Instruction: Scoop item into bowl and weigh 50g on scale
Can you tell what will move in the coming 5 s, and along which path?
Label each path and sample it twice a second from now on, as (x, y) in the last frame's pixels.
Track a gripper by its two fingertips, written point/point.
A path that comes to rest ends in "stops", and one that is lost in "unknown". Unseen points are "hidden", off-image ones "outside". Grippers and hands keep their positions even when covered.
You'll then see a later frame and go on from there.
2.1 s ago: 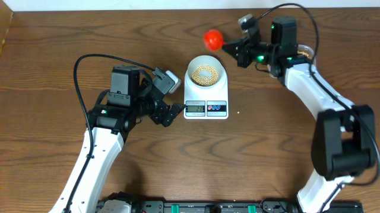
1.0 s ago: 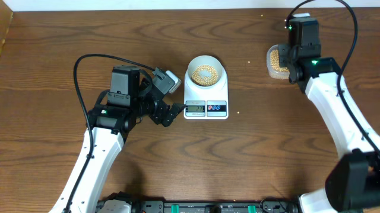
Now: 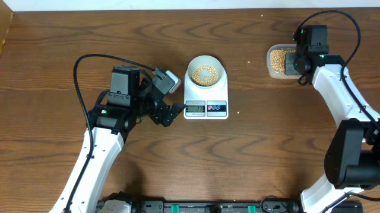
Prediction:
robot's right gripper: (297, 62)/(297, 62) (289, 65)/(289, 65) (290, 65)/(290, 65) (288, 65)/(288, 65) (285, 64)/(285, 64) (288, 65)/(288, 65) (288, 66)/(288, 66) (290, 65)/(290, 65) (300, 63)/(300, 63) (304, 61)/(304, 61) (304, 60)/(304, 60)

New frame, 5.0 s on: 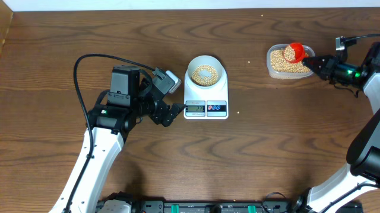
red plastic scoop: (296, 53) (293, 51) (274, 51) (245, 51) (223, 56) (215, 57) (210, 59) (204, 61) (205, 61) stops
robot's right gripper: (304, 60)/(304, 60) (303, 59)/(303, 59) (282, 58)/(282, 58) (255, 58)/(255, 58) (230, 62)/(230, 62) (225, 63)/(225, 63) (219, 65)/(219, 65) stops

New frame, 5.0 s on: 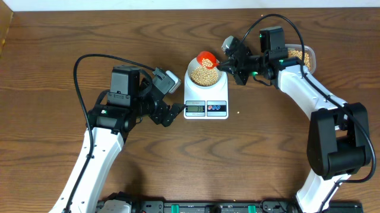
red plastic scoop: (208, 60) (208, 60) (208, 60) (208, 60) (209, 59) (219, 54) (267, 42) (285, 48) (294, 56) stops
robot's right gripper: (218, 66)/(218, 66) (219, 66)/(219, 66) (219, 66)/(219, 66) (219, 66)/(219, 66) (220, 65)/(220, 65) (222, 58)/(222, 58) (272, 47)/(272, 47) (301, 56)/(301, 56) (291, 65)/(291, 65) (288, 65)/(288, 65) (298, 64)/(298, 64)

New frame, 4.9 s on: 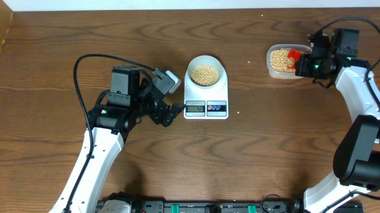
red plastic scoop: (294, 59) (289, 54) (282, 48) (267, 45) (241, 46) (219, 50) (213, 53) (214, 54) (214, 55) (213, 56) (211, 56)
robot's right gripper: (297, 64)/(297, 64) (294, 59)/(294, 59) (287, 54)/(287, 54) (278, 52)/(278, 52) (247, 51)/(247, 51) (224, 59)/(224, 59) (224, 58)/(224, 58) (224, 60)/(224, 60) (224, 61)/(224, 61) (221, 63)/(221, 63) (219, 64)/(219, 64)

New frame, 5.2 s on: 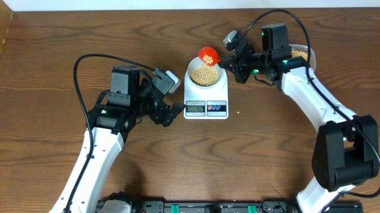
red plastic scoop: (210, 57) (210, 58) (211, 59) (211, 59) (212, 59) (212, 59) (212, 59) (212, 59) (251, 50) (283, 45) (290, 56)
robot's right gripper: (220, 63)/(220, 63) (221, 65)/(221, 65) (221, 65)/(221, 65) (221, 66)/(221, 66) (222, 66)/(222, 66) (222, 66)/(222, 66) (222, 66)/(222, 66) (221, 65)/(221, 65) (245, 46)/(245, 46) (289, 56)/(289, 56) (293, 65)/(293, 65)

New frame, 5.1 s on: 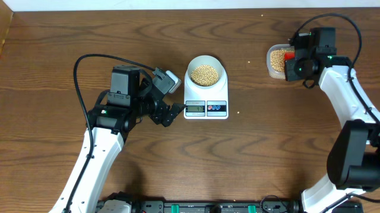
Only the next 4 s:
red plastic scoop: (291, 59) (283, 58) (286, 59) (293, 58) (292, 53) (284, 41) (255, 43) (239, 48) (223, 52)
robot's right gripper: (290, 67)/(290, 67) (280, 64)/(280, 64) (292, 63)/(292, 63) (295, 65)/(295, 65) (296, 59)/(296, 59) (290, 47)/(290, 47) (259, 50)/(259, 50) (235, 58)/(235, 58) (224, 62)/(224, 62)

